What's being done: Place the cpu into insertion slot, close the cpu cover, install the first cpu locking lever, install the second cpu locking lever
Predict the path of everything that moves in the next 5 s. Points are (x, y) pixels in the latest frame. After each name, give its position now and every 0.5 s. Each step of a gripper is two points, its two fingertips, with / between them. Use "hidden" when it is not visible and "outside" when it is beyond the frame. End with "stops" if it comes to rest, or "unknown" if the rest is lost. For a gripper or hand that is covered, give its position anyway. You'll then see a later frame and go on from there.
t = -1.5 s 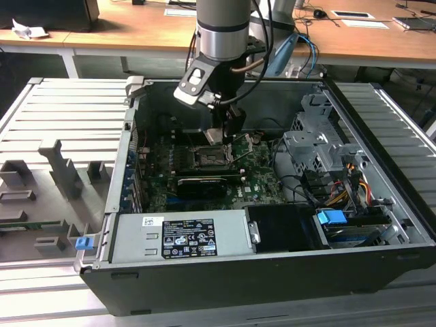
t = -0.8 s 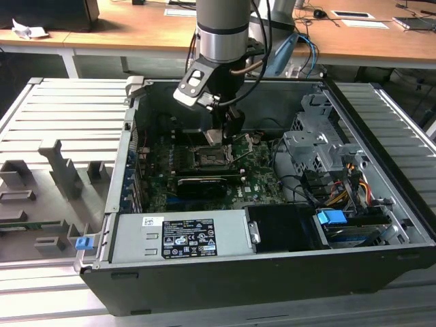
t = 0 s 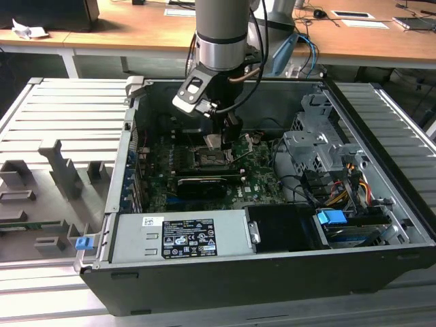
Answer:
gripper: (225, 151)/(218, 137) (225, 152)/(217, 138) (225, 152)/(218, 138) (224, 153)/(218, 139) (223, 156)/(217, 142) (222, 157)/(218, 143) (221, 157)/(217, 143) stops

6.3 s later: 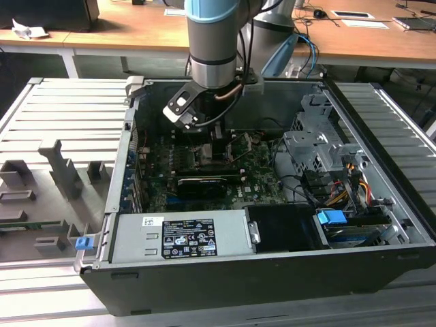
gripper: (217, 161)/(214, 147) (215, 165)/(214, 151) (215, 165)/(214, 151) (215, 165)/(213, 152) (215, 166)/(213, 151) (215, 166)/(213, 150) (215, 165)/(213, 149) (215, 161)/(214, 153) stops

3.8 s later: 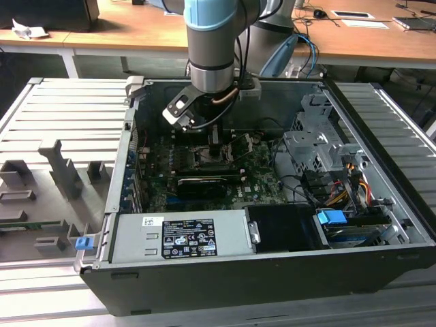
gripper: (215, 158)/(214, 156) (215, 156)/(215, 156) (215, 156)/(215, 156) (217, 156)/(217, 156) (217, 155)/(217, 155) (217, 153)/(217, 153) (217, 149)/(217, 149) (218, 145)/(218, 145) (218, 144)/(218, 143) (224, 143)/(224, 143) (225, 141)/(225, 141)

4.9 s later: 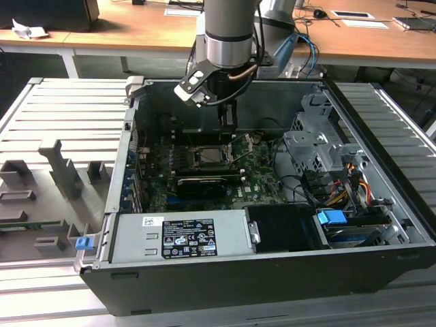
gripper: (225, 142)/(225, 141) (229, 140)/(229, 140) (237, 140)/(237, 139) (246, 139)/(245, 139) (248, 140)/(247, 139) (253, 140)/(253, 140) (256, 141)/(256, 141) (257, 141)/(257, 141) (260, 142)/(260, 141) (259, 144)/(259, 144) (258, 145)/(258, 145)

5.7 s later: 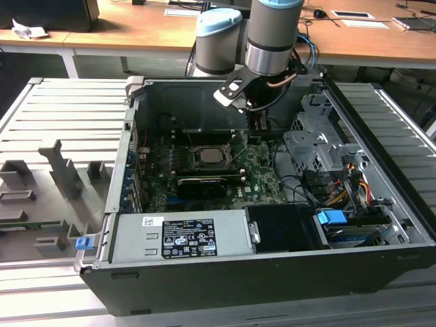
metal CPU socket cover: (236, 146) (235, 145) (232, 145) (229, 145) (226, 145) (223, 147) (220, 149) (217, 152) (214, 154) stops
gripper: (252, 145)/(252, 145) (249, 145)/(249, 145) (245, 145)/(244, 145) (240, 145)/(240, 145) (233, 146)/(233, 145) (229, 147)/(229, 147) (225, 149)/(225, 149) (221, 149)/(221, 149) (216, 150)/(216, 149) (214, 150)/(214, 150) (212, 150)/(212, 150)

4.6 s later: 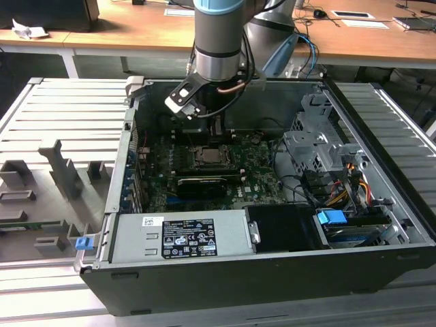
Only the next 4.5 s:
gripper: (213, 150)/(213, 150) (212, 150)/(212, 150) (212, 149)/(212, 149) (212, 144)/(212, 144) (213, 135)/(213, 134) stops

